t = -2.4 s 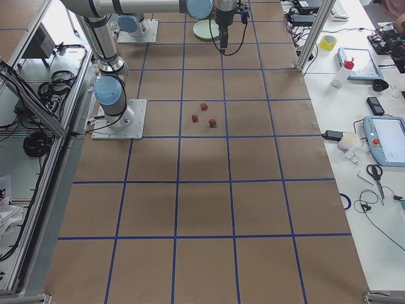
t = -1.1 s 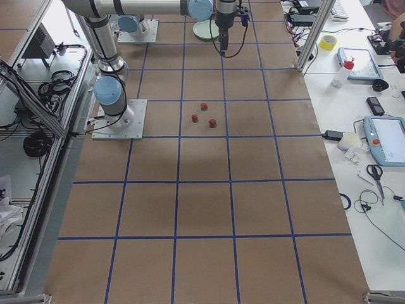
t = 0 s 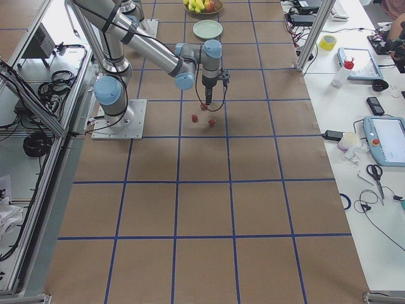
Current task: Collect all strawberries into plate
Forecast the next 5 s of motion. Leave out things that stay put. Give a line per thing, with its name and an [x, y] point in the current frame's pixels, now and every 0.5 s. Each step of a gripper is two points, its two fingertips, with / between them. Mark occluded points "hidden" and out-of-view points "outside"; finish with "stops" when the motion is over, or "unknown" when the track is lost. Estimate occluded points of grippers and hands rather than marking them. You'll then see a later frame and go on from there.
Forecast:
red strawberry: [204, 106] [204, 106] [204, 106] [206, 99] [210, 78] [213, 61] [214, 62] [214, 62] hidden hidden hidden
robot's left gripper: outside outside outside outside outside outside outside outside outside [226, 13]/[226, 20] [224, 45]/[223, 52]
robot's right gripper: [208, 92]/[208, 104] [204, 100]/[204, 110] [204, 105]/[204, 109] [205, 98]/[205, 103] [209, 74]/[209, 78] [215, 59]/[214, 63] [214, 57]/[212, 65] [217, 55]/[215, 66] [218, 71]/[217, 83] [216, 96]/[218, 108] [211, 110]/[213, 124]

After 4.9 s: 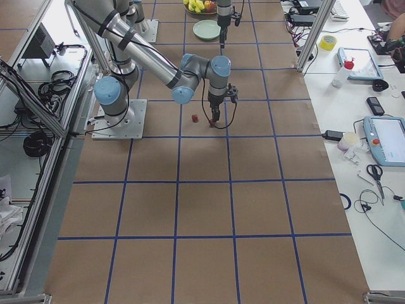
red strawberry: [213, 123] [213, 123] [213, 123] [212, 108] [212, 89] [211, 73] [211, 67] [211, 63] hidden hidden hidden
robot's left gripper: [226, 40]/[224, 48] [221, 55]/[218, 62] [216, 60]/[214, 67] [216, 63]/[215, 66] [218, 59]/[218, 62] [226, 37]/[226, 39] [220, 29]/[220, 32] [215, 29]/[214, 32] [216, 25]/[215, 30] [215, 32]/[216, 40] [210, 51]/[211, 59]
robot's right gripper: [212, 108]/[214, 121] [211, 116]/[213, 129] [211, 119]/[212, 126] [213, 116]/[214, 121] [213, 93]/[214, 97] [212, 67]/[211, 71] [213, 59]/[212, 62] [214, 58]/[212, 66] [222, 62]/[220, 73] [217, 86]/[215, 98] [205, 104]/[205, 116]

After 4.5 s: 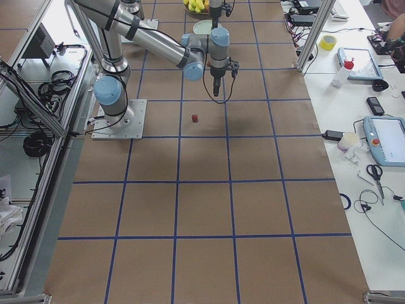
red strawberry: [195, 118] [195, 118] [195, 118] [195, 118] [198, 107] [204, 89] [210, 71] [210, 61] [207, 58] stops
robot's left gripper: [216, 32]/[216, 39] [210, 50]/[211, 58] [211, 58]/[213, 66] [212, 61]/[213, 68] [212, 63]/[213, 66] [219, 44]/[220, 47] [217, 26]/[217, 29] [211, 27]/[210, 29] [212, 24]/[212, 28] [215, 18]/[214, 26] [213, 29]/[215, 38]
robot's right gripper: [217, 85]/[216, 97] [205, 104]/[205, 116] [197, 111]/[198, 124] [194, 114]/[195, 124] [197, 116]/[198, 121] [207, 100]/[207, 104] [212, 71]/[212, 75] [213, 56]/[213, 60] [210, 54]/[210, 62] [211, 47]/[210, 58] [216, 44]/[214, 56]

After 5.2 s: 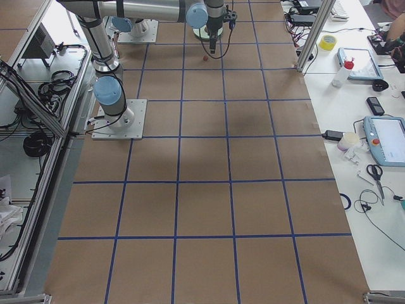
red strawberry: [206, 58] [206, 58] [206, 58] [207, 57] [211, 53] [208, 38] [207, 29] stops
robot's left gripper: [211, 36]/[214, 45] [207, 50]/[211, 59] [208, 56]/[209, 63] [208, 59]/[209, 63] [214, 52]/[214, 55] [219, 30]/[219, 33] [215, 28]/[214, 31] [216, 27]/[215, 31] outside/[221, 7] outside outside
robot's right gripper: [214, 41]/[213, 53] [210, 33]/[212, 44] [226, 29]/[227, 41] [227, 30]/[226, 42] [226, 30]/[225, 42] [220, 31]/[218, 43] [215, 30]/[213, 42] [214, 31]/[211, 43] [220, 35]/[216, 48] [220, 35]/[216, 48] [217, 33]/[215, 45]

